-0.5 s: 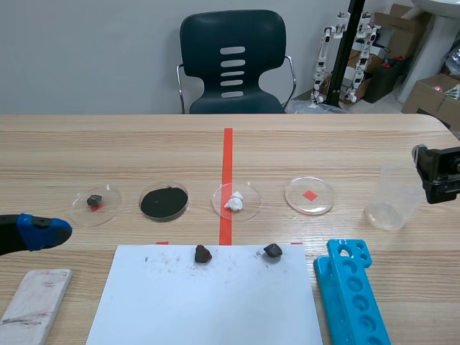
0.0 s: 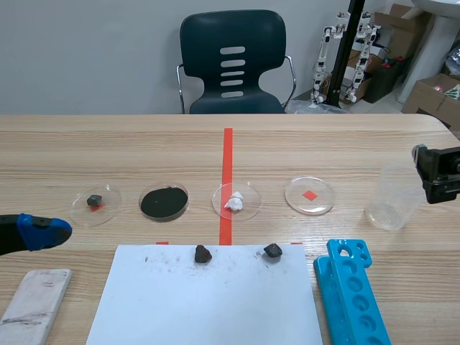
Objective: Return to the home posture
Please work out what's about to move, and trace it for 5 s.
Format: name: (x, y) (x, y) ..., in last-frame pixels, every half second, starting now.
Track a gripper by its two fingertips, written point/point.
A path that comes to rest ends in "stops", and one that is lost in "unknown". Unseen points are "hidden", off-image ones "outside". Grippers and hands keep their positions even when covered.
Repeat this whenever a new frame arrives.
robot's right gripper: (419, 149)/outside (418, 149)/outside (399, 165)/outside (377, 242)/(439, 186) (377, 260)/(437, 200) stops

